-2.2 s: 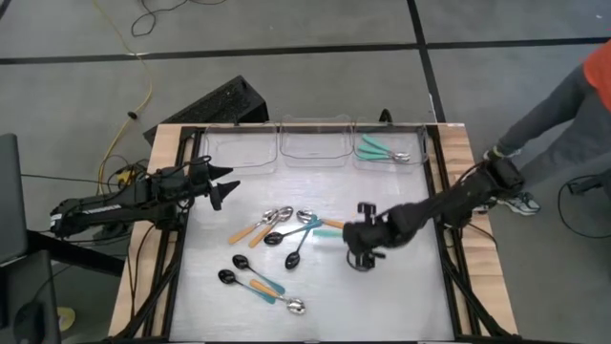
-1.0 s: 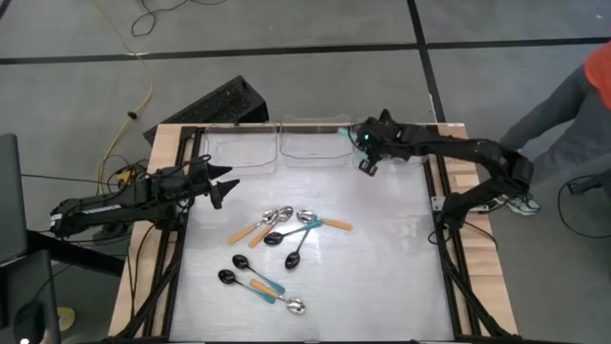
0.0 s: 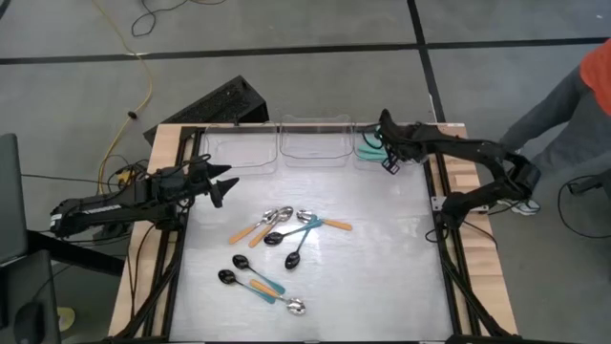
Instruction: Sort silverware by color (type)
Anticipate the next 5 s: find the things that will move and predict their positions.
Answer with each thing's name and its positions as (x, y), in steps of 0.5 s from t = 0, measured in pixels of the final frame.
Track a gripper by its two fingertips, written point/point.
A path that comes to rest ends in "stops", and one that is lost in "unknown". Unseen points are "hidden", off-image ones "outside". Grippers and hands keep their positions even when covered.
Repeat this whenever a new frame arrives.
mint-handled silver spoon: (390, 147) (388, 151) (388, 153) (386, 156) (384, 165) stops
robot's right gripper: (402, 149)/(404, 147) (400, 154)/(402, 152) (397, 156)/(400, 153) (395, 157)/(398, 154) (391, 159)/(400, 151) (380, 141)/(389, 133) (337, 161)/(343, 153) (322, 213)/(324, 199) (334, 227)/(337, 214) (334, 224)/(338, 210) (313, 233)/(315, 216)

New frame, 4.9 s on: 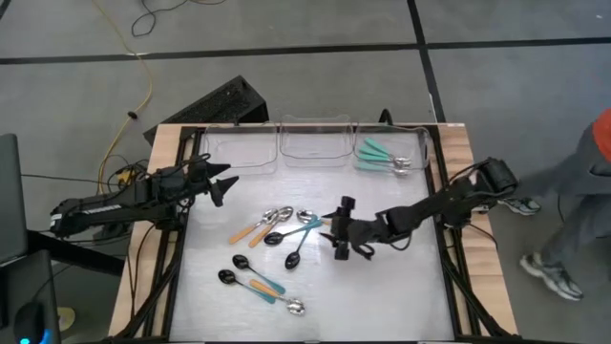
blue-handled black spoon: (293, 232) (293, 232) (293, 232) (293, 232) (293, 232) (293, 233) (290, 222) (284, 194) (273, 160) (255, 135) (247, 138)
robot's right gripper: (319, 233)/(322, 215) (297, 238)/(296, 221) (295, 238)/(292, 222) (294, 237)/(291, 221) (294, 239)/(292, 224) (296, 239)/(295, 231) (296, 235)/(295, 233) (290, 213)/(290, 210) (275, 157)/(275, 155) (254, 139)/(255, 136) (246, 142)/(247, 140)

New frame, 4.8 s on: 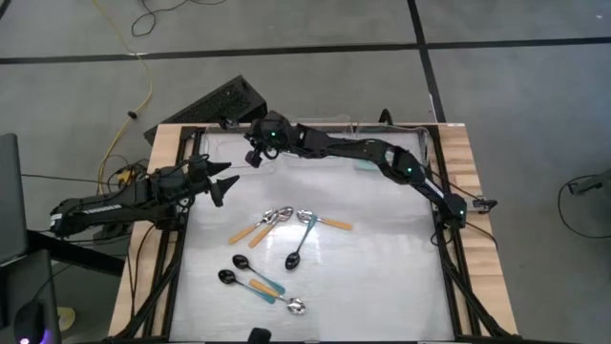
blue-handled black spoon: (245, 136) (249, 141) (253, 149) (253, 149) (251, 156) (250, 163) (249, 166) stops
robot's right gripper: (245, 137)/(247, 135) (250, 143)/(251, 142) (254, 151)/(255, 149) (254, 151)/(256, 149) (254, 151)/(256, 149) (253, 152)/(256, 147) (251, 141)/(254, 135) (305, 217)/(302, 209) (305, 245)/(299, 238) (314, 245)/(305, 233) (302, 248)/(292, 237)

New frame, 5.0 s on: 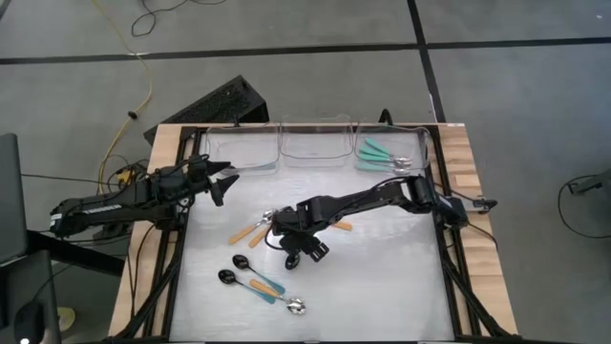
blue-handled black spoon: (301, 243) (300, 242) (300, 241) (300, 241) (293, 238) (283, 186) (261, 138) (253, 135) (255, 140) stops
robot's right gripper: (302, 248)/(292, 237) (306, 248)/(297, 237) (303, 247)/(298, 240) (301, 243)/(300, 242) (294, 240)/(293, 238) (284, 184)/(283, 182) (258, 129)/(258, 127) (244, 129)/(245, 127) (253, 141)/(254, 139) (259, 143)/(261, 142) (258, 143)/(261, 141)

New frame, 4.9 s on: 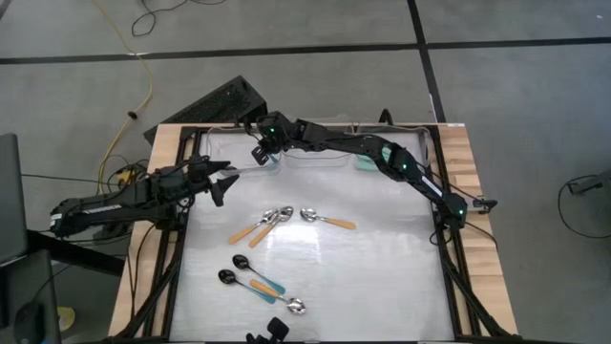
blue-handled black spoon: (260, 140) (259, 140) (253, 147) (247, 155) stops
robot's left gripper: (230, 163)/(239, 175) (230, 163)/(239, 175) (230, 163)/(239, 175) (230, 163)/(239, 175) (235, 169)/(240, 182) (242, 190)/(240, 205) (243, 209)/(237, 226) (248, 243)/(239, 261) (256, 256)/(246, 272) (257, 263)/(246, 277) (259, 255)/(250, 269)
robot's right gripper: (259, 143)/(261, 141) (257, 142)/(259, 140) (254, 147)/(258, 142) (258, 138)/(264, 129) (305, 176)/(308, 166) (284, 217)/(285, 206) (303, 225)/(306, 214) (317, 229)/(319, 218) stops

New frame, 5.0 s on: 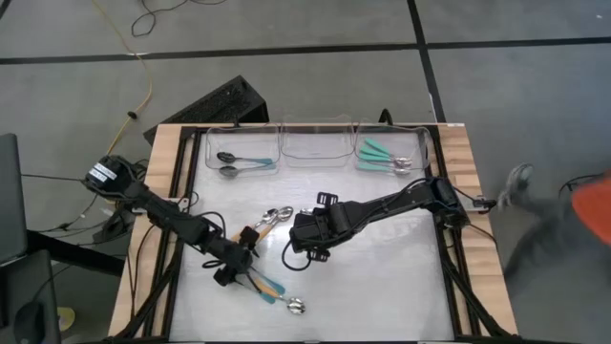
blue-handled black spoon: (259, 274) (259, 269) (262, 260) (254, 234) (241, 210) (227, 199) (228, 199) (235, 201) (239, 202) stops
robot's left gripper: (259, 255)/(250, 269) (257, 257)/(254, 261) (259, 256)/(259, 256) (259, 235)/(259, 235) (239, 205)/(239, 205) (233, 199)/(233, 199) (233, 199)/(233, 199) (239, 201)/(239, 201) (243, 201)/(243, 201) (243, 201)/(243, 201) (244, 193)/(246, 205)
robot's right gripper: (315, 229)/(317, 218) (313, 229)/(315, 219) (311, 230)/(313, 219) (309, 222)/(311, 212) (294, 219)/(296, 211) (253, 208)/(255, 191) (237, 209)/(238, 187) (234, 207)/(236, 185) (236, 205)/(236, 193) (236, 200)/(236, 198) (236, 198)/(236, 195)

